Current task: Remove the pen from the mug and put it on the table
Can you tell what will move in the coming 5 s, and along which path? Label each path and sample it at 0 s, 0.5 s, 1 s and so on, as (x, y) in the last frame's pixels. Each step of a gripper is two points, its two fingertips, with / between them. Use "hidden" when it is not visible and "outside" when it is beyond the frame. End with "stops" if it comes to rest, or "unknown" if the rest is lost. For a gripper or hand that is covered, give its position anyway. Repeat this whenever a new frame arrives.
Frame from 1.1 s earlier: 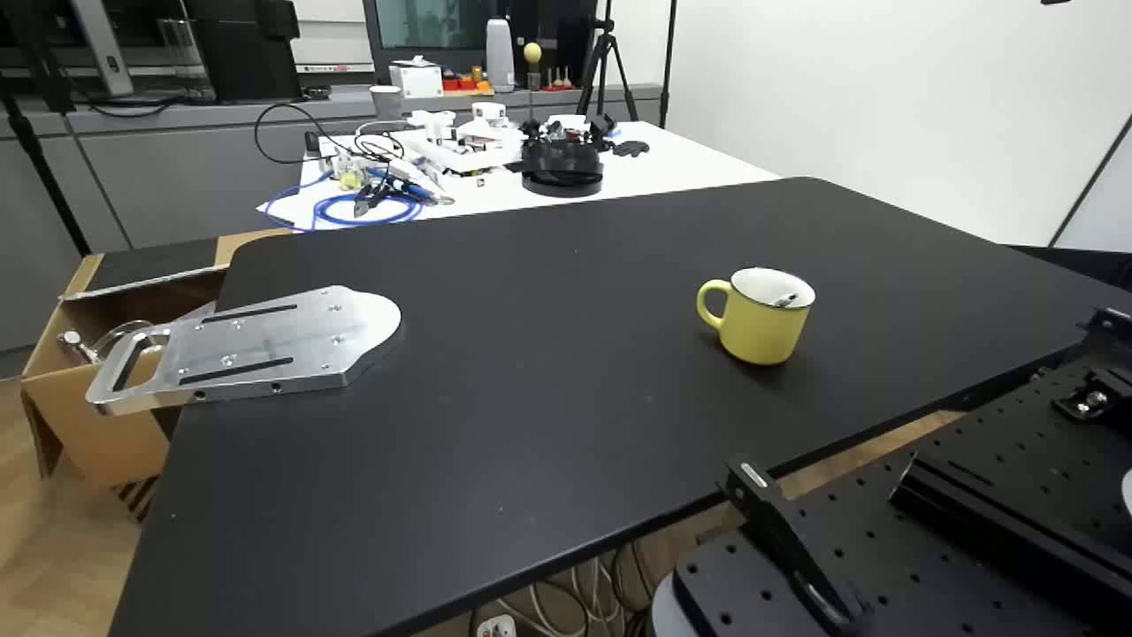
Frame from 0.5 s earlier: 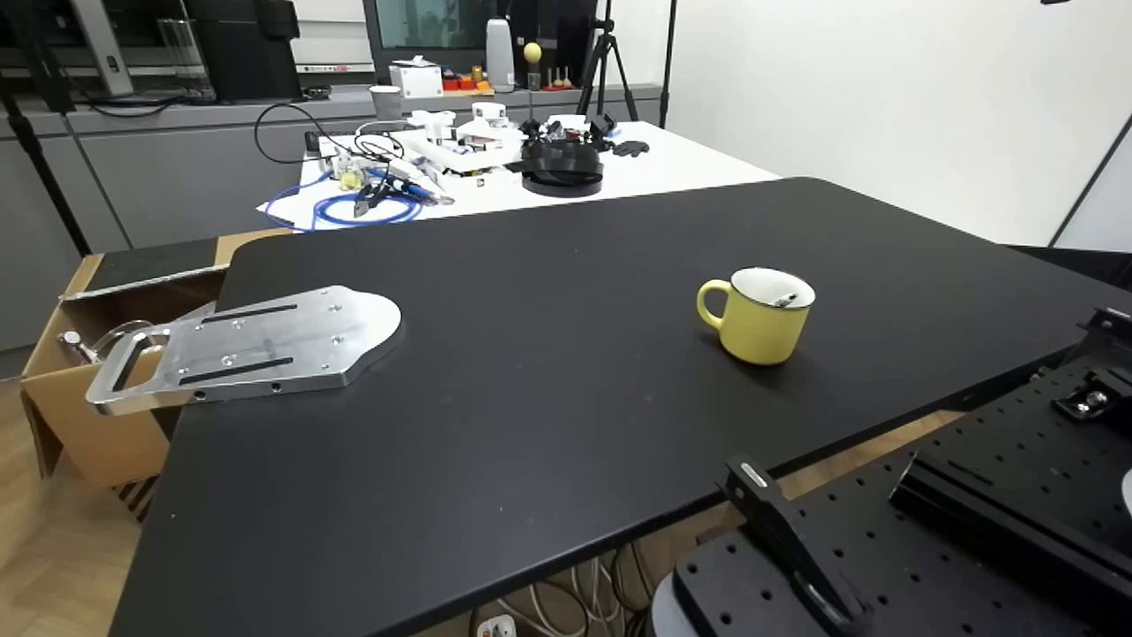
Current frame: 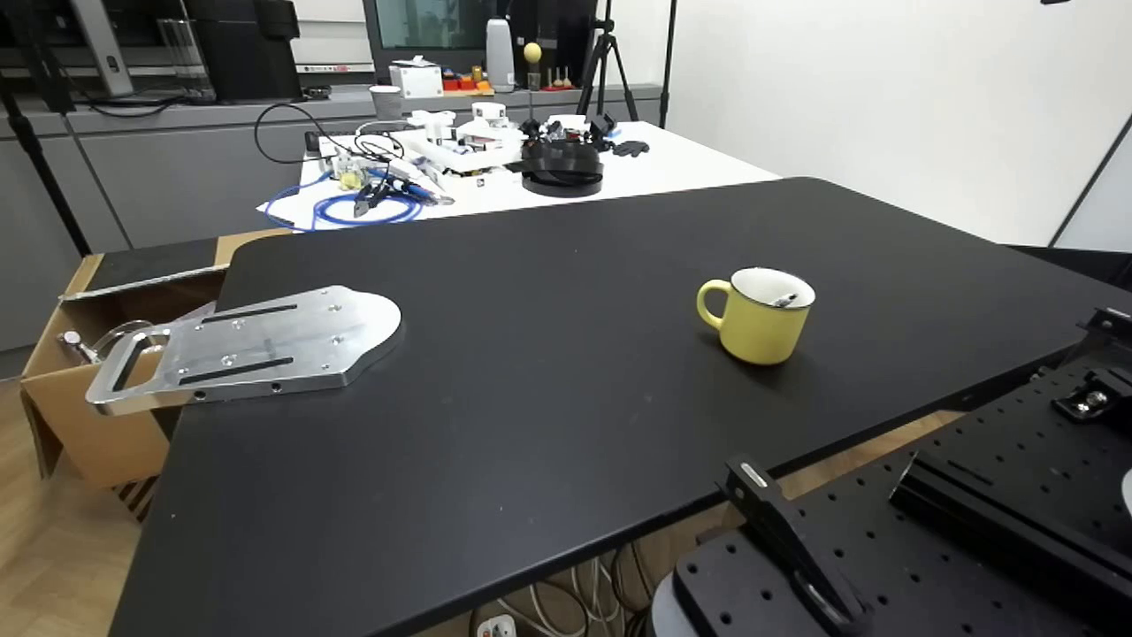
gripper: (1051, 1)/outside (1051, 1)/outside (982, 24)/outside (882, 101)/(816, 79) (833, 176)/(762, 157) (833, 241)/(757, 226) (837, 290)/(759, 277) (838, 307)/(760, 295) (814, 318)/(772, 311) (797, 319)/(783, 317) (792, 304)/(778, 302)

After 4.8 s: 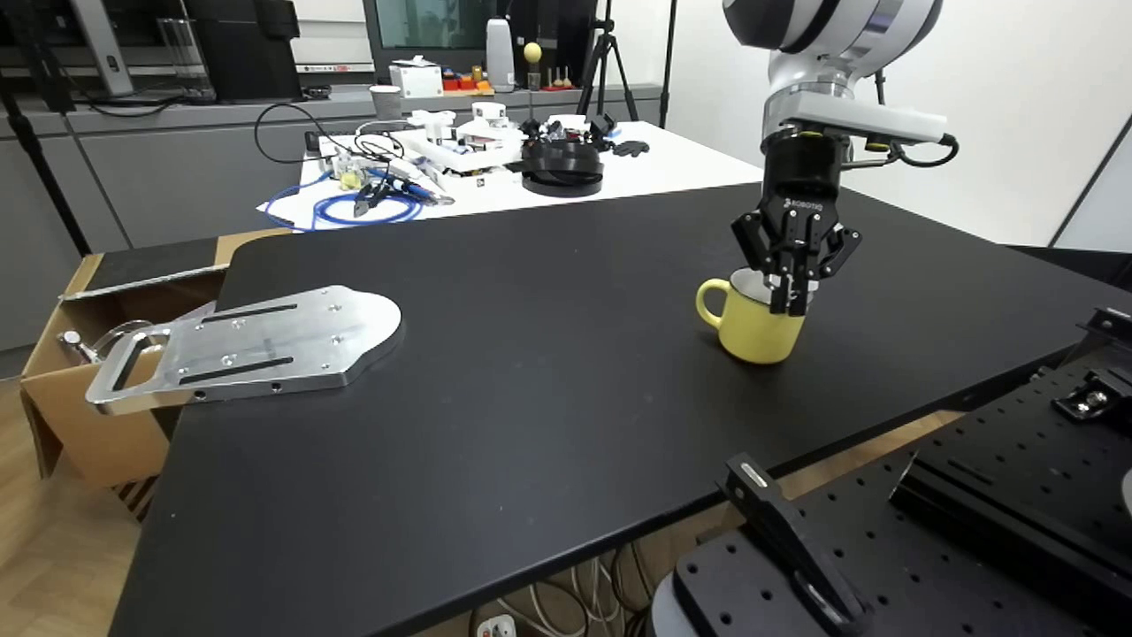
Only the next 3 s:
black and white pen: (769, 310) (759, 267) (731, 210) (682, 202) (660, 245) (646, 274) (646, 273)
gripper: (794, 315)/(780, 313) (793, 263)/(779, 260) (764, 195)/(751, 191) (689, 212)/(678, 209) (658, 272)/(648, 272) (663, 285)/(633, 284) (671, 253)/(618, 249)

